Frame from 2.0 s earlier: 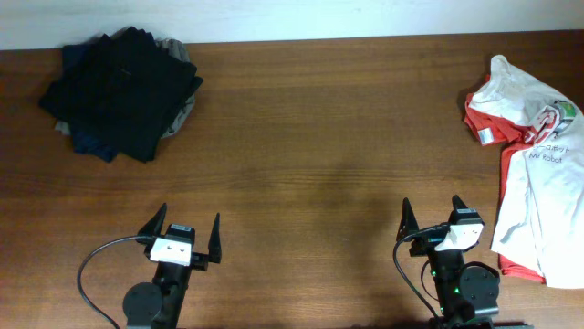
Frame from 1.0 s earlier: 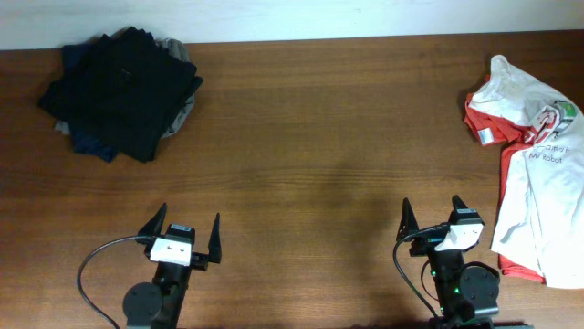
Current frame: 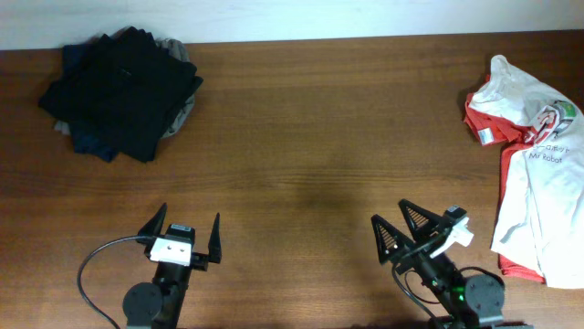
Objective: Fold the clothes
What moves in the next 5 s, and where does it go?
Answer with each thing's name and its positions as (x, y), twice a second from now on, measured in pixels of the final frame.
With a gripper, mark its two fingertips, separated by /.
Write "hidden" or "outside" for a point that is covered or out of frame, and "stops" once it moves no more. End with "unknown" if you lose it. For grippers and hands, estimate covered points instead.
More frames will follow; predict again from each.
robot's right gripper: (377, 218)/(401, 201) (429, 177)/(469, 159) (459, 39)/(521, 44) (480, 86)/(528, 83) (477, 99)/(518, 103) (470, 105)/(507, 108) (469, 109)/(503, 112) (480, 103)/(501, 106) (467, 99)/(504, 105) (471, 107)/(501, 113) (475, 107)/(497, 113)

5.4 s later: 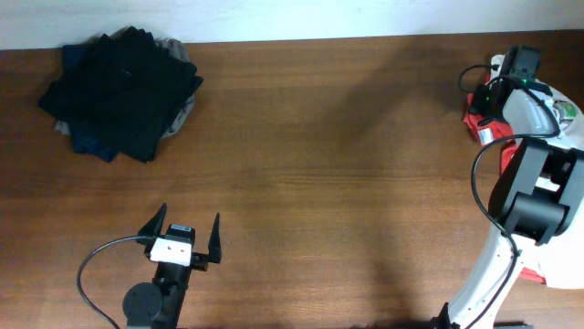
white T-shirt with robot print: (544, 175) (545, 175) (547, 171) (504, 134) (417, 107) (272, 165) stops
robot's right gripper: (478, 103)/(500, 109) (484, 100)/(500, 104) (516, 73)/(517, 73) outside outside (238, 95)/(279, 80) (390, 128)/(439, 133) (376, 183)/(415, 188) (364, 192)/(391, 198) (363, 190)/(387, 195) (396, 177)/(396, 177)

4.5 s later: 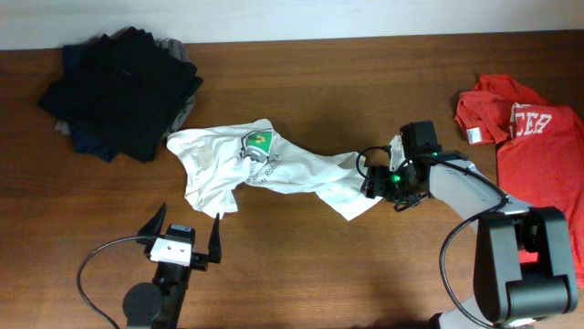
white T-shirt with robot print: (270, 166) (273, 166) (343, 167) (385, 167) stops
robot's left gripper: (166, 205)/(216, 214) (166, 205)/(216, 214) (166, 205)/(216, 214) (166, 205)/(216, 214) (166, 205)/(216, 214) (216, 210)/(255, 242) (221, 210)/(259, 256) (185, 150)/(233, 172) (190, 124)/(233, 128) (207, 89)/(207, 89) (188, 103)/(188, 103)
robot's right gripper: (363, 190)/(387, 195) (396, 177)/(396, 177) (514, 88)/(562, 115) (435, 108)/(481, 126) (511, 111)/(558, 138) (532, 117)/(578, 147) stops

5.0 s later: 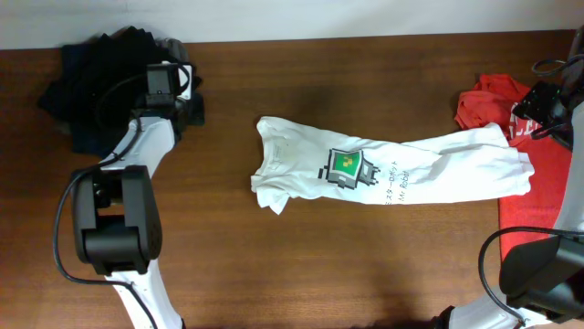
white T-shirt with robot print: (385, 167) (385, 167) (385, 167) (385, 167) (385, 167) (385, 167) (385, 167) (385, 167) (332, 187) (295, 197) (284, 198)
stack of dark folded clothes: (123, 92) (120, 90) (103, 90) stops
robot's left gripper: (188, 103)/(188, 103) (178, 109)/(178, 109) (159, 111)/(174, 108) (161, 90)/(207, 87) (237, 197)/(275, 198) (246, 199)/(278, 195) (253, 197)/(276, 194) (267, 194)/(267, 194) (198, 186)/(198, 186) (143, 177)/(143, 177) (121, 220)/(160, 198)

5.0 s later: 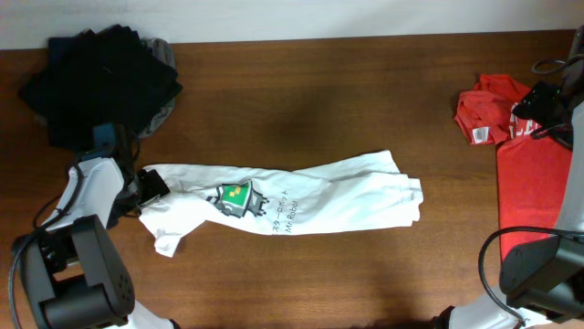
white T-shirt with robot print: (284, 198) (284, 198) (284, 198) (284, 198) (284, 198) (284, 198) (284, 198) (284, 198) (281, 190) (306, 186) (352, 187)
robot's left gripper: (121, 220)/(160, 198) (120, 225)/(157, 201) (148, 253)/(185, 232) (166, 264)/(204, 240) (167, 266)/(205, 241) (167, 265)/(205, 240) (167, 265)/(205, 240) (167, 265)/(205, 240) (167, 270)/(205, 244) (172, 273)/(207, 250) (212, 263)/(247, 254)
robot's right gripper: (532, 117)/(578, 147) (532, 117)/(578, 147) (526, 113)/(570, 144) (414, 134)/(456, 151) (383, 159)/(421, 165) (382, 174)/(413, 180) (383, 176)/(409, 180) (398, 177)/(398, 177) (413, 146)/(414, 146) (473, 104)/(473, 104) (460, 104)/(460, 104)

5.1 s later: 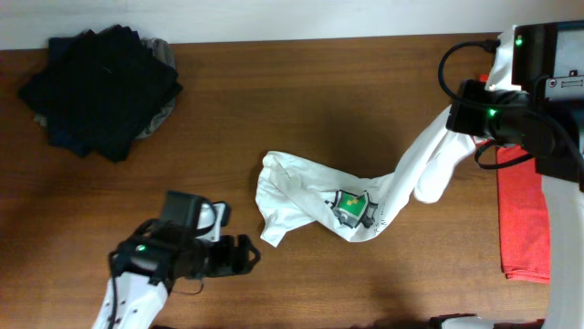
robot's left gripper: (223, 260)/(259, 256) (228, 255)/(255, 249) (234, 248)/(260, 243) (241, 237)/(267, 231) (251, 228)/(266, 226) (260, 238)/(277, 237) (258, 240)/(276, 238) (247, 244)/(266, 243) (256, 238)/(276, 237) (269, 237)/(269, 237) (220, 196)/(220, 196)
robot's right gripper: (458, 104)/(459, 104) (459, 107)/(460, 107) (461, 108)/(461, 108) (461, 111)/(461, 111) (461, 111)/(461, 111) (461, 113)/(462, 113) stops

